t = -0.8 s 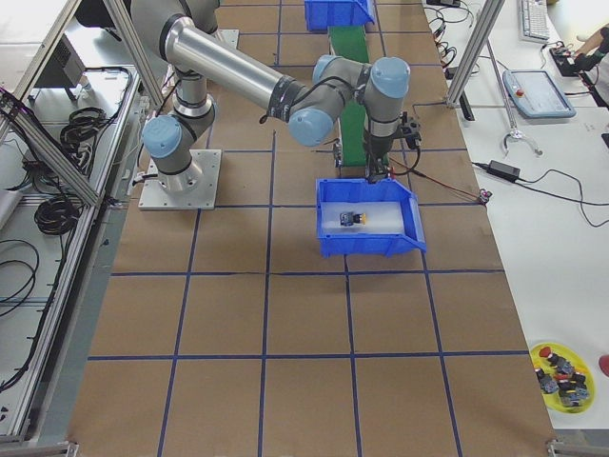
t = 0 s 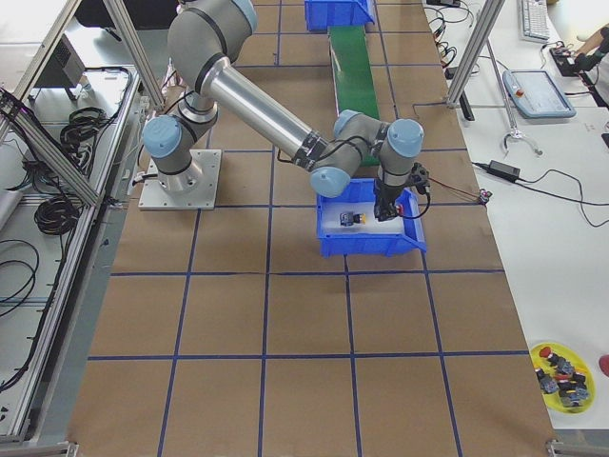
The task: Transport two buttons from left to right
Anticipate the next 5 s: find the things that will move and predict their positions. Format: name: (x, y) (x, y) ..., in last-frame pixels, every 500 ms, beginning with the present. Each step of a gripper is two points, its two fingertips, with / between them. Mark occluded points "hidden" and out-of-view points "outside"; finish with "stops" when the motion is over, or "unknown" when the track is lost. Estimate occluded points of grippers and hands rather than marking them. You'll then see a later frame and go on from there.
robot's right gripper: (379, 209)/(382, 220) (380, 214)/(384, 225) (378, 215)/(382, 226) (379, 204)/(385, 226) (381, 200)/(388, 225) (386, 192)/(392, 217) (384, 142)/(389, 168) (367, 84)/(369, 107) (343, 63)/(345, 82) (333, 62)/(335, 80) (330, 57)/(332, 75)

